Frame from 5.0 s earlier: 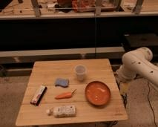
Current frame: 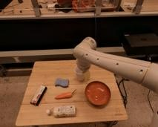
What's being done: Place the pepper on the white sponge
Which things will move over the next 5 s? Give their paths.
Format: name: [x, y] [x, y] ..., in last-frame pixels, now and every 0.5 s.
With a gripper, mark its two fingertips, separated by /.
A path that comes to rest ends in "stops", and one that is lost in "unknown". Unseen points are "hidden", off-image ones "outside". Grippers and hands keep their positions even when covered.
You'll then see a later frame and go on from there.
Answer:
robot's right gripper: [87, 79]/[78, 64] [84, 79]/[75, 65] [80, 79]/[71, 65] [78, 80]/[69, 66] [75, 81]/[66, 67] [74, 82]/[64, 69] [73, 84]/[62, 71] [72, 85]/[60, 74] [71, 87]/[60, 75] [71, 88]/[59, 77] [70, 89]/[59, 78]

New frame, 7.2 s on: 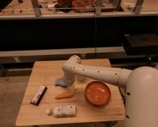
robot's right gripper: [71, 92]/[60, 80] [71, 93]/[61, 81] [72, 95]/[64, 81] [72, 97]/[66, 82] [71, 98]/[66, 83] [70, 99]/[66, 83] [71, 99]/[68, 84] [71, 100]/[68, 85] [71, 100]/[68, 85] [70, 98]/[67, 87] [69, 94]/[68, 90]

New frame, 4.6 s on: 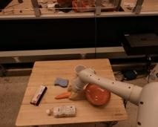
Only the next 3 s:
orange pepper: [64, 95] [64, 93] [64, 92] [64, 90] [64, 88] [64, 86] [63, 85]
robot's right gripper: [69, 97]/[68, 88] [69, 92]/[69, 90] [69, 90]/[69, 89] [69, 88]/[68, 87] [68, 86]/[68, 85] [68, 83]/[68, 82] [68, 82]/[68, 81]

